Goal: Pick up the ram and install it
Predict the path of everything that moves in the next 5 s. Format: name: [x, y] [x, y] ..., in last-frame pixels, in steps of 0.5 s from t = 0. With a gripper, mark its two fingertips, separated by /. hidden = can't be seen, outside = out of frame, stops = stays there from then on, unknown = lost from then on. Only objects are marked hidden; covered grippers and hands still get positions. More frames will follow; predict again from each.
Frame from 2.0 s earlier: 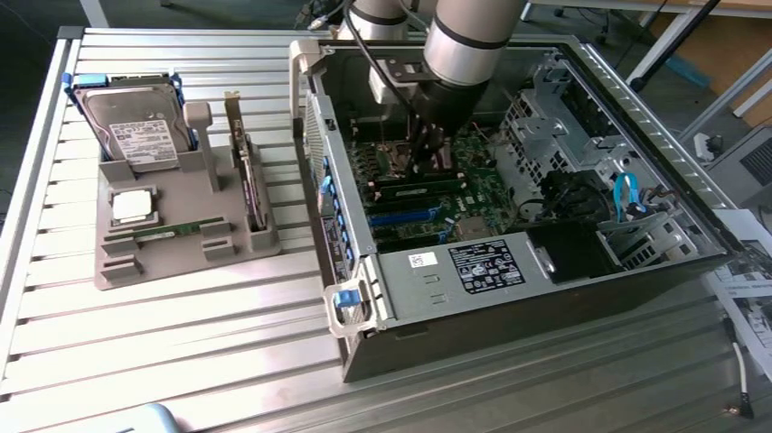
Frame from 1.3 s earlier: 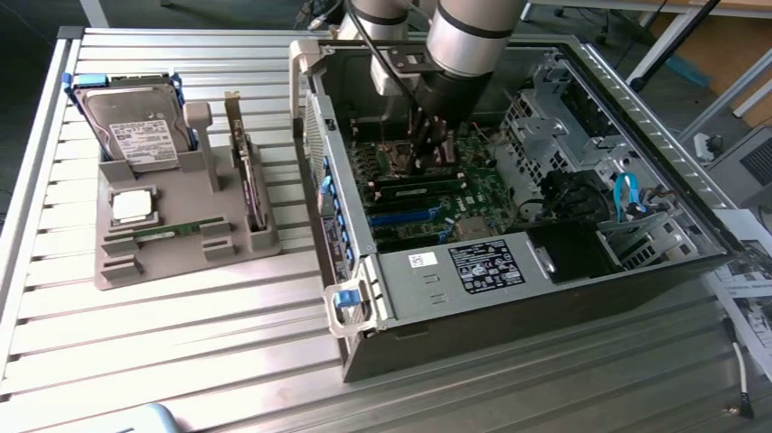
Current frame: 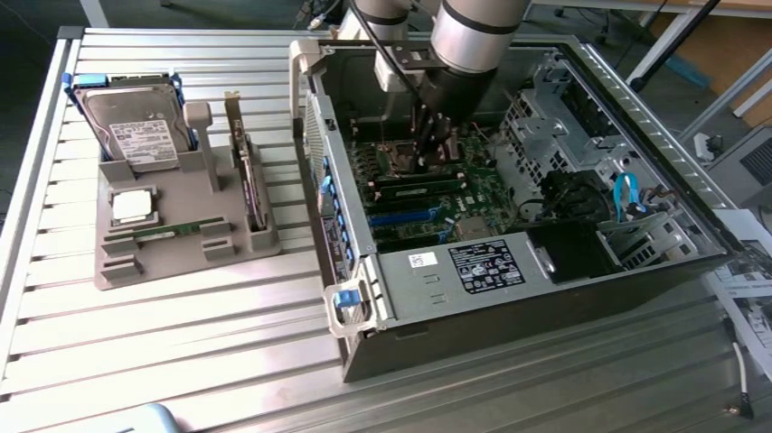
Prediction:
gripper: [420, 170]/[420, 171] [426, 170]/[426, 170] [434, 169]/[434, 169] [438, 169]/[438, 169] [438, 169]/[438, 169] [438, 169]/[438, 169] [439, 168]/[439, 168] [440, 164]/[440, 165] [442, 161]/[442, 161] [443, 157]/[444, 158] [446, 153]/[446, 154]

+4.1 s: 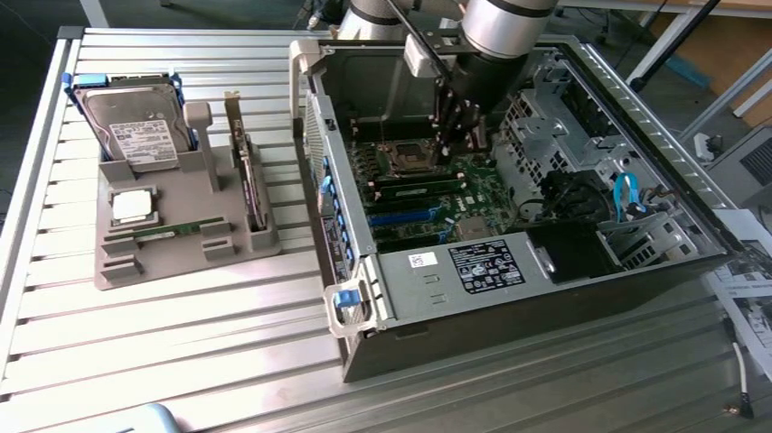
gripper: [442, 160]/[442, 161] [444, 157]/[444, 157] [446, 153]/[446, 153] [447, 150]/[448, 150] [448, 150]/[448, 150] [449, 147]/[449, 147] [450, 145]/[450, 145] stops

